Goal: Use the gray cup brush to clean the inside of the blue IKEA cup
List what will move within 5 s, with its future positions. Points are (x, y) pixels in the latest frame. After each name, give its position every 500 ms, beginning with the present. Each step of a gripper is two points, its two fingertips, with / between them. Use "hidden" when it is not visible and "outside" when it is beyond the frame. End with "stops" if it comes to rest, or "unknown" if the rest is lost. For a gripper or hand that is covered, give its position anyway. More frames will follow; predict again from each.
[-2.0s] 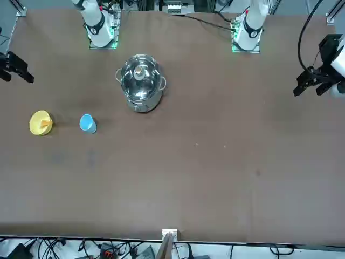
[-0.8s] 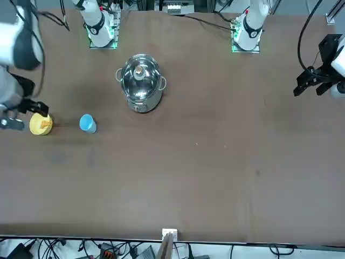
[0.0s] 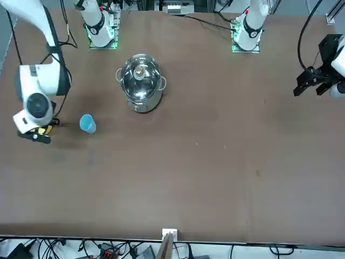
left gripper: (58, 124)/(46, 123) (55, 124)/(45, 123) (53, 124)/(45, 122) (52, 125)/(46, 122) (51, 126)/(46, 122) (50, 126)/(46, 122) stops

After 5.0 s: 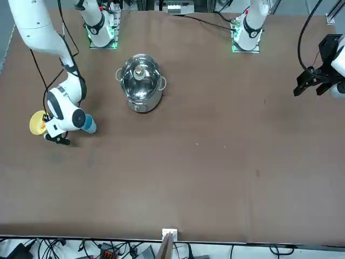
cup brush with orange head: (46, 124) (45, 124) (45, 124) hidden hidden (73, 118) (79, 121) (85, 121) (84, 118) (83, 119) (85, 121)
left gripper: (47, 126)/(46, 122) (47, 126)/(46, 122) (46, 124)/(44, 121) (43, 121)/(41, 118) (43, 116)/(40, 114) (71, 115)/(69, 119) (78, 119)/(76, 124) (84, 120)/(81, 126) (83, 118)/(81, 124) (82, 118)/(80, 124) (85, 120)/(82, 126)

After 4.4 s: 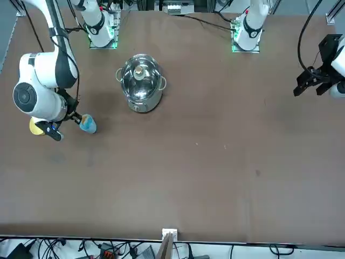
cup brush with orange head: (83, 119) (85, 121) (87, 123) (89, 124) (87, 120) (84, 119) (82, 123) (84, 125) (88, 124) (87, 124) (83, 124)
left gripper: (82, 117)/(79, 124) (84, 119)/(82, 125) (86, 121)/(84, 127) (88, 122)/(86, 127) (86, 119)/(84, 125) (82, 117)/(79, 125) (81, 121)/(77, 129) (83, 124)/(80, 131) (88, 124)/(85, 130) (86, 123)/(83, 130) (82, 122)/(79, 130)

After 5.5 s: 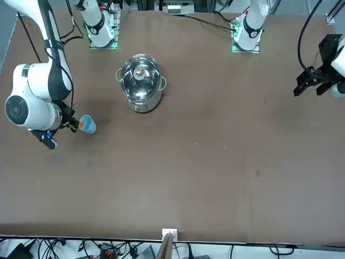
cup brush with orange head: (81, 125) (84, 127) (88, 126) (89, 121) (85, 118) (82, 118) (81, 123) (82, 127) (72, 121) (50, 113) (41, 115)
left gripper: (79, 122)/(75, 132) (81, 126)/(78, 134) (86, 125)/(83, 133) (87, 120)/(85, 129) (84, 118)/(80, 128) (80, 118)/(76, 128) (79, 122)/(74, 133) (80, 125)/(75, 134) (69, 119)/(65, 127) (47, 112)/(43, 117) (41, 114)/(38, 119)

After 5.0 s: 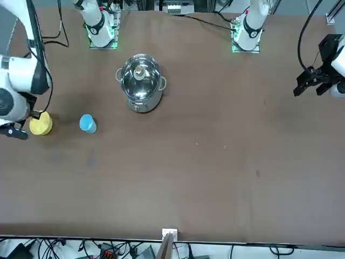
cup brush with orange head: (41, 115) (40, 117) hidden hidden hidden hidden hidden hidden hidden hidden (45, 124)
left gripper: (41, 114)/(38, 119) (42, 114)/(40, 119) (46, 118)/(43, 121) (50, 120)/(46, 124) (53, 121)/(47, 124) (54, 121)/(46, 124) (54, 122)/(45, 124) (59, 125)/(46, 124) (58, 130)/(42, 127) (50, 127)/(31, 122) (43, 113)/(21, 109)

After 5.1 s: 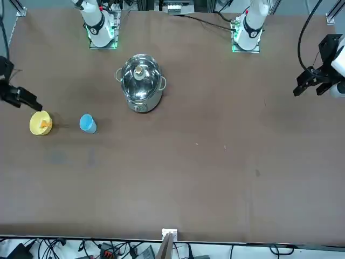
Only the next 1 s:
left gripper: (41, 110)/(19, 106) (38, 96)/(15, 92) (45, 86)/(23, 84)

